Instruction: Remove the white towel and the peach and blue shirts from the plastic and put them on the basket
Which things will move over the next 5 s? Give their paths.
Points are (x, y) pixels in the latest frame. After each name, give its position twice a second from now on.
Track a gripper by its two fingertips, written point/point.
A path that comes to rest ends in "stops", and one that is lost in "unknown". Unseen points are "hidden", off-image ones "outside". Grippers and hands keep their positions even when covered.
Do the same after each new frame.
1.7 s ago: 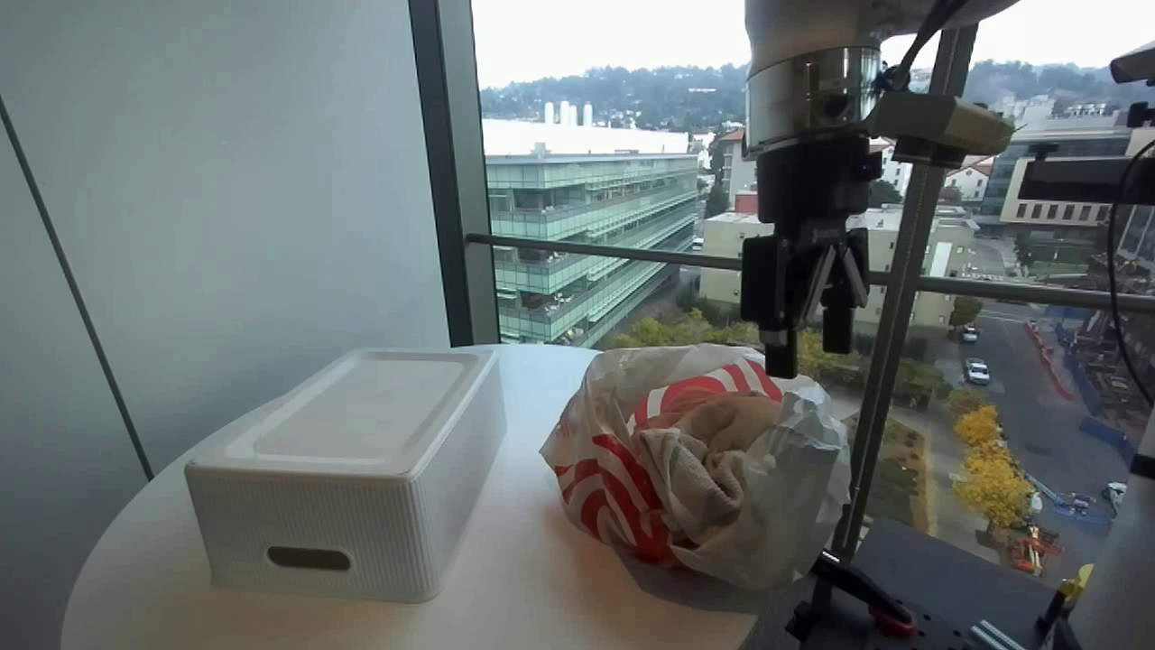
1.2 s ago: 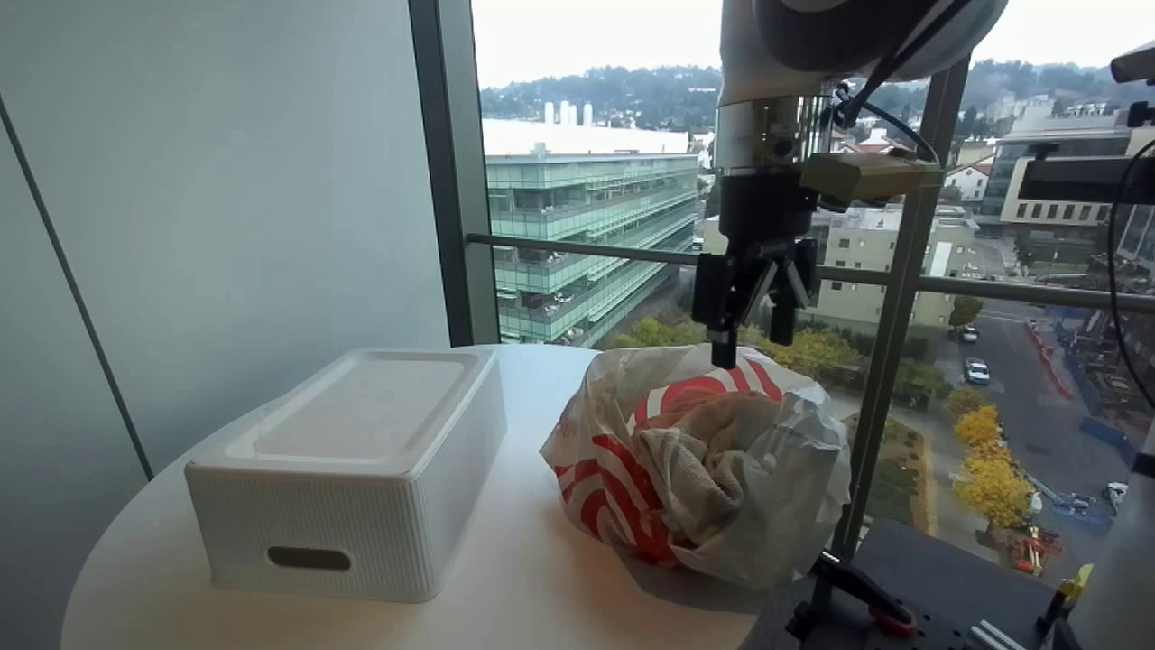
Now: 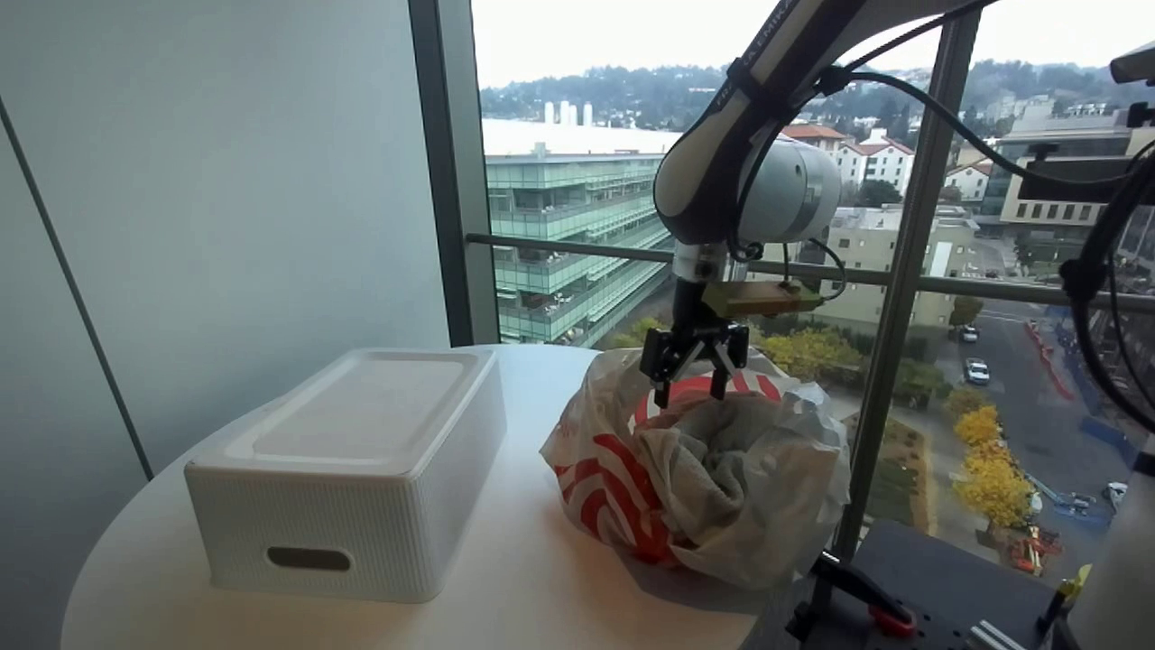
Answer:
white towel: (707, 466) (707, 466) (707, 469) (709, 474) (710, 472) (708, 447) (639, 396) (537, 333) (466, 303) (400, 325) (395, 359)
gripper: (716, 398)/(664, 406) (715, 405)/(661, 410) (743, 433)/(683, 439) (740, 459)/(700, 463) (730, 467)/(721, 467) (715, 408)/(706, 408) (659, 307)/(650, 307) (546, 240)/(536, 241) (460, 222)/(451, 225) (394, 246)/(385, 248) (377, 299)/(368, 302)

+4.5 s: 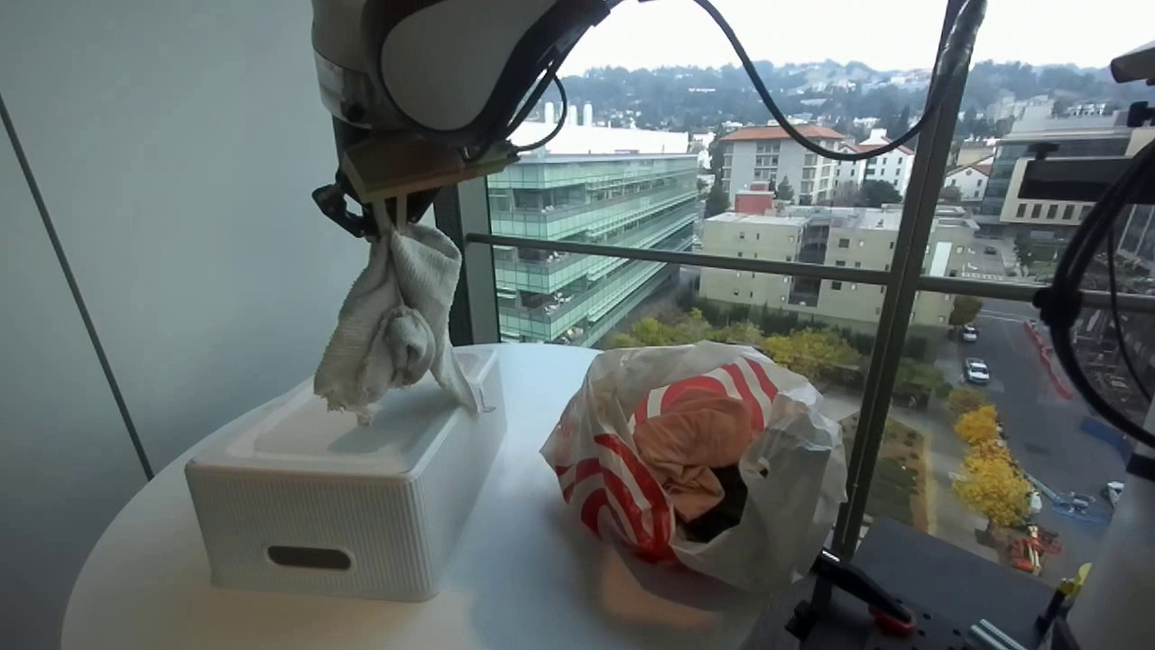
white towel: (395, 327) (395, 361) (394, 393) (393, 404) stops
gripper: (391, 249)/(382, 251) (376, 302)/(366, 305) (383, 293)/(331, 308) (480, 285)/(416, 308) (611, 319)/(549, 333) (682, 351)/(621, 354) (700, 401)/(640, 401) (712, 430)/(651, 428) (720, 402)/(659, 397) (764, 406)/(696, 402) (756, 438)/(690, 440)

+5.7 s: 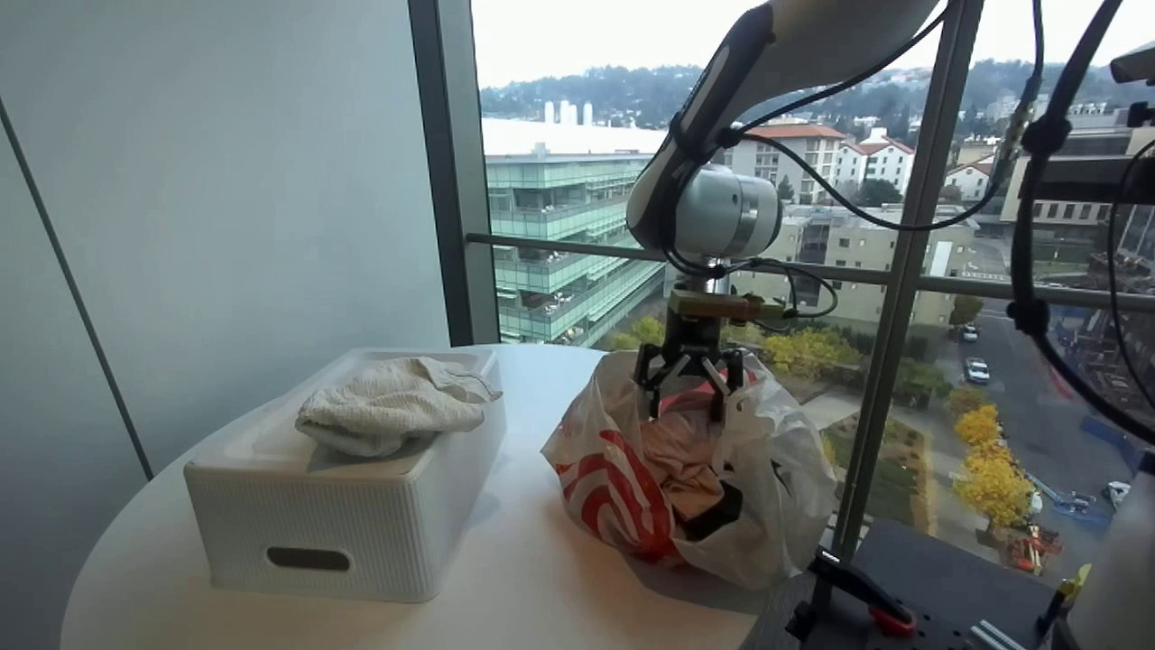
peach shirt: (686, 460) (686, 465) (686, 469) (687, 466) (688, 437) (642, 364) (549, 304) (447, 275) (429, 302) (403, 351) (392, 362)
gripper: (715, 421)/(658, 418) (723, 451)/(665, 448) (711, 461)/(676, 459) (695, 454)/(684, 453) (694, 406)/(683, 405) (666, 319)/(654, 317) (581, 248)/(568, 246) (456, 216)/(442, 217) (439, 259)/(428, 262) (407, 327)/(394, 331) (415, 329)/(363, 344)

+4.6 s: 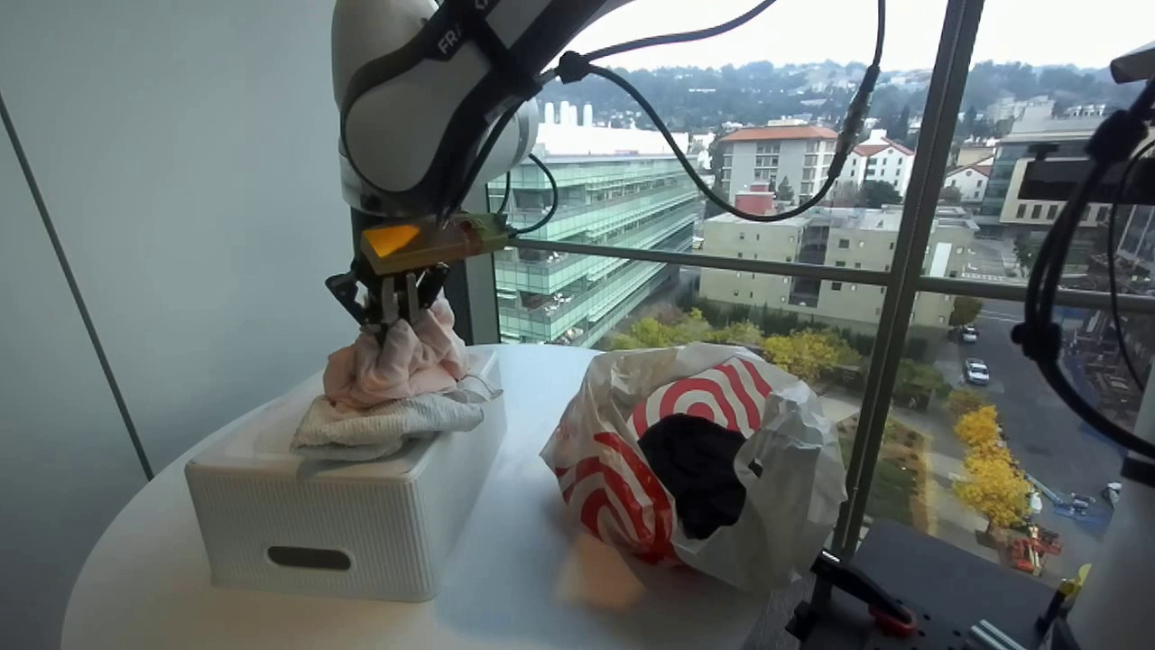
gripper: (403, 336)/(386, 341) (417, 321)/(356, 336) (501, 291)/(423, 298) (657, 322)/(582, 318) (697, 356)/(635, 348) (689, 383)/(631, 370) (704, 388)/(650, 371) (738, 379)/(686, 359) (736, 437)/(680, 437) (705, 443)/(650, 441) (688, 441)/(637, 437)

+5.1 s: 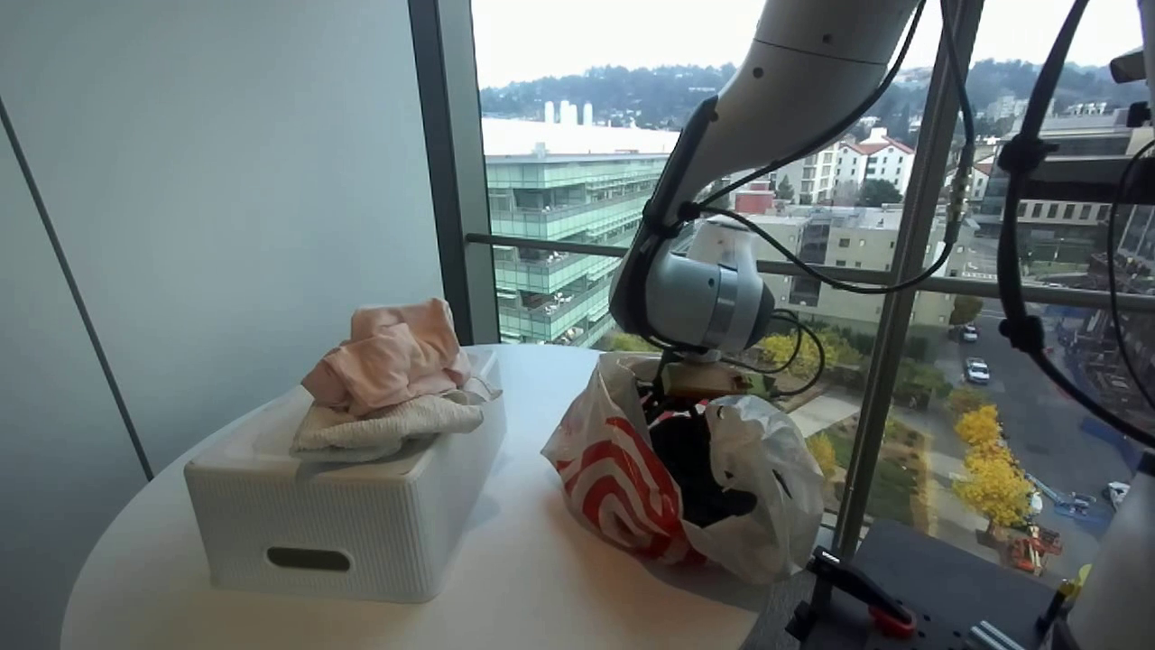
dark blue shirt: (695, 473) (703, 479) (712, 486) (725, 485) (719, 474) (704, 480) stops
white and red plastic bag: (684, 471) (693, 476) (701, 480) (716, 486) (715, 484) (700, 478) (700, 479) (700, 480) (700, 480) (696, 484) (690, 484)
gripper: (687, 442)/(639, 438) (669, 444)/(651, 444) (670, 439)/(661, 439) (709, 461)/(699, 462) (665, 384)/(655, 385) (622, 300)/(613, 301) (673, 351)/(655, 354) (708, 400)/(657, 404) (713, 429)/(656, 435) (688, 451)/(634, 461) (680, 460)/(643, 470)

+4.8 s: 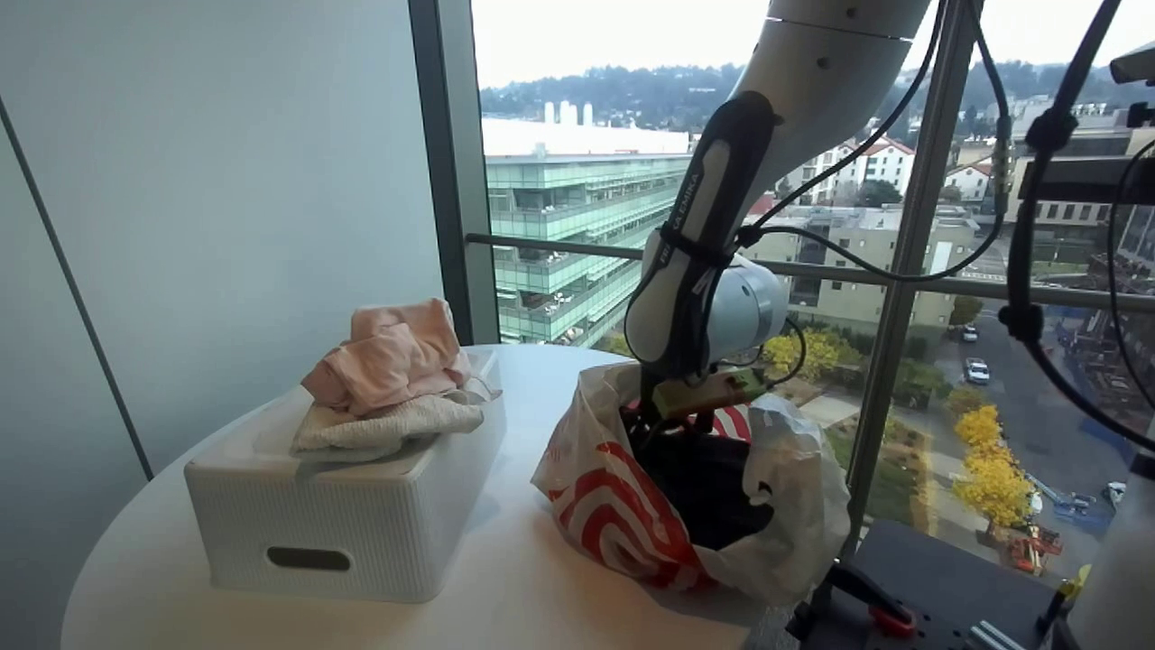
dark blue shirt: (704, 484) (702, 489) (699, 484) (696, 478) (697, 475) (691, 445) (685, 413) (678, 396) (650, 329) (530, 231) (446, 233)
gripper: (686, 456)/(638, 468) (671, 464)/(651, 469) (666, 454)/(659, 455) (677, 422)/(669, 424) (687, 427)/(677, 428) (681, 379)/(670, 379) (681, 328)/(671, 327) (683, 329)/(672, 328) (640, 229)/(629, 227) (523, 116)/(511, 114) (436, 127)/(424, 126)

